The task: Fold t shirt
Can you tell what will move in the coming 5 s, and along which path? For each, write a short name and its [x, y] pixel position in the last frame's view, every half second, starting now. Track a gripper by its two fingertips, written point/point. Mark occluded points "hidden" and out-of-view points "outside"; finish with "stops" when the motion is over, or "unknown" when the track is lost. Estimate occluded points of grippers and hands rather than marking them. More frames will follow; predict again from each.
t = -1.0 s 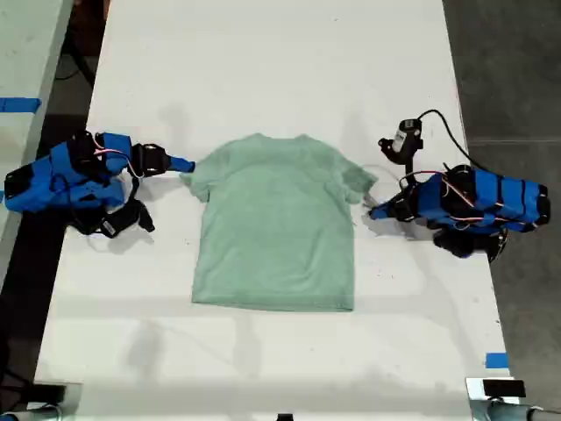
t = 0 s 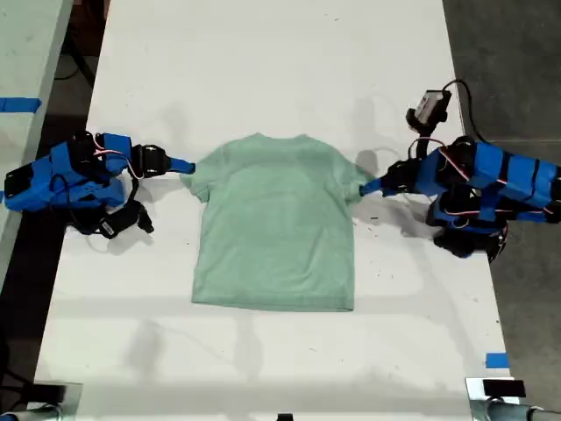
robot's left gripper: [194, 171]/[194, 171] [194, 171]/[194, 171] [193, 170]/[194, 170] [195, 192]/[197, 190] [194, 173]/[196, 171] [193, 173]/[195, 171] [193, 173]/[195, 171] [192, 162]/[192, 162] [189, 133]/[189, 133] [187, 129]/[187, 129] [186, 129]/[186, 129]
robot's right gripper: [383, 192]/[368, 189] [383, 175]/[362, 173] [374, 175]/[373, 175] [379, 174]/[378, 173] [369, 166]/[368, 166] [312, 182]/[311, 182] [308, 185]/[290, 188] [374, 202]/[373, 202] [368, 195]/[367, 195] stops

